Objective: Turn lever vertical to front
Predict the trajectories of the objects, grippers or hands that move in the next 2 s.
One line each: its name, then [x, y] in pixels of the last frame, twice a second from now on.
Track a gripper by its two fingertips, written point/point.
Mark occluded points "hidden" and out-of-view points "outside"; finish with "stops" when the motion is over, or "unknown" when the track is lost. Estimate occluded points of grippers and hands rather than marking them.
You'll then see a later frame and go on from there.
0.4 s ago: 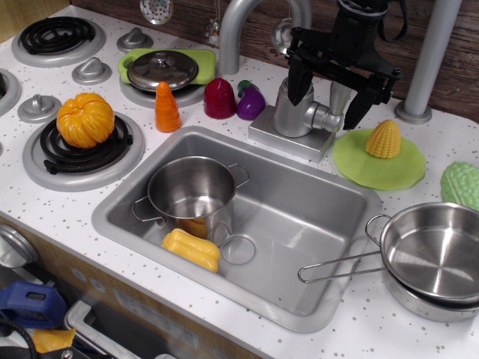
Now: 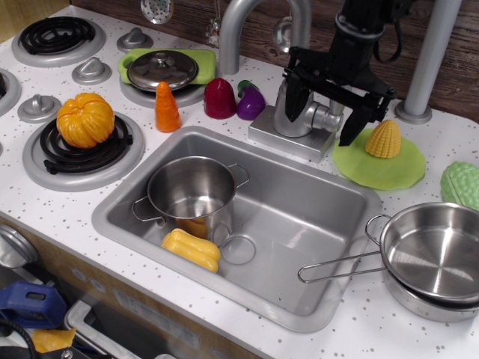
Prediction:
black robot gripper: [291, 122]/[343, 146] [304, 109]/[354, 132] [311, 104]/[352, 122] [318, 98]/[350, 112] [322, 95]/[349, 105]

